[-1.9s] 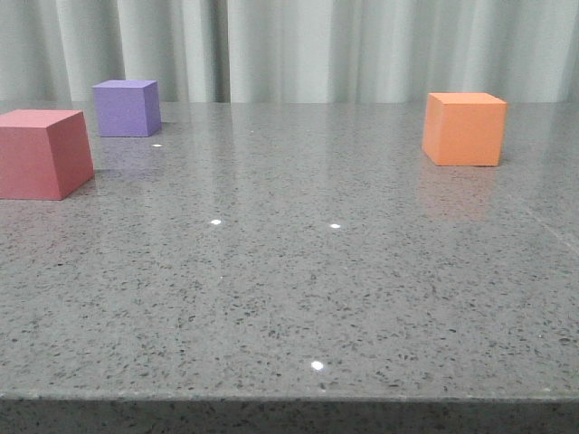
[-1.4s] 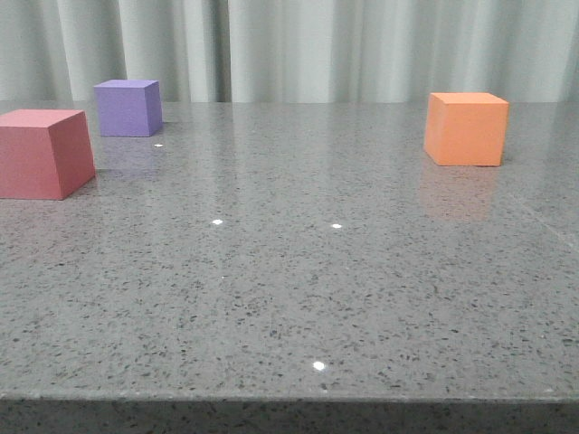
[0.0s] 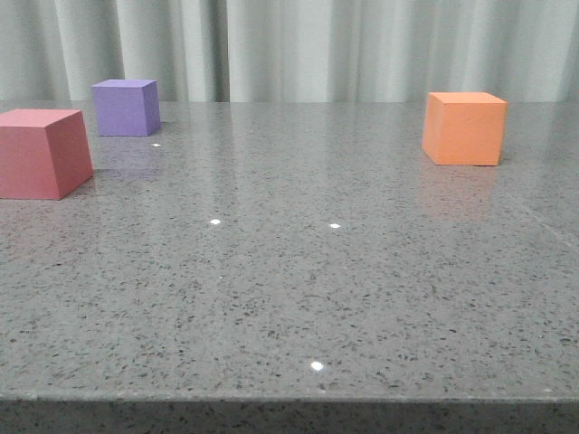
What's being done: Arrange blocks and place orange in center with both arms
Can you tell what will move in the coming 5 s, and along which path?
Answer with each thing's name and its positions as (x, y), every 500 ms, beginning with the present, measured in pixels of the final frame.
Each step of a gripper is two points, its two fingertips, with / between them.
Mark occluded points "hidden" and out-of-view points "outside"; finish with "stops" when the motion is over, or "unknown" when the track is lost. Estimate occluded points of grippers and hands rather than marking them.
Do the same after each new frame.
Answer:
orange block: (465, 128) (465, 128) (465, 128) (459, 120) (424, 103) (315, 109) (252, 115) (253, 122) stops
right gripper: outside (494, 42)/(559, 40) (441, 92)/(523, 91) (427, 101)/(502, 98) (393, 91)/(458, 84) (284, 96)/(346, 98) (220, 103)/(282, 108) (220, 105)/(288, 110) (245, 72)/(323, 78) outside outside

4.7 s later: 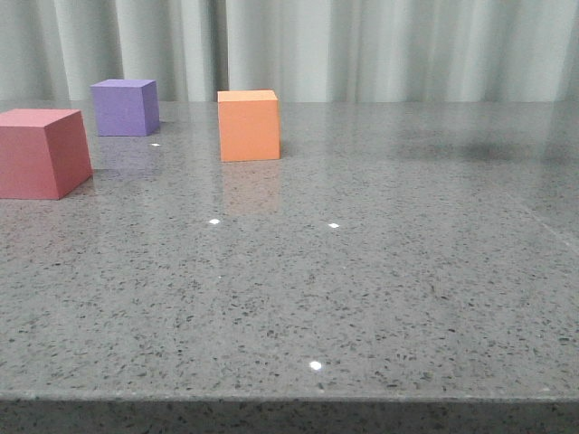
left gripper: outside outside outside outside outside outside outside outside outside (198, 47)/(291, 29) (205, 72)/(295, 59)

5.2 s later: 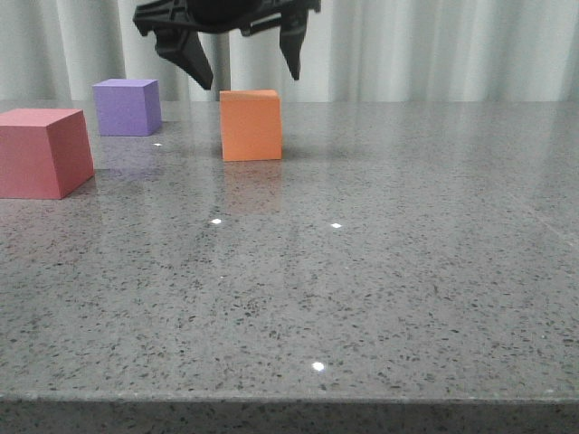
orange block: (250, 126) (248, 123) (217, 96) (128, 15) (90, 78) (82, 109) (100, 126) stops
left gripper: (209, 89)/(297, 80) (214, 100)/(286, 96) (186, 82)/(250, 81) (90, 0)/(159, 0) (53, 52)/(125, 63) (44, 88)/(113, 97) (57, 109)/(138, 116) (44, 42)/(134, 35) outside outside outside

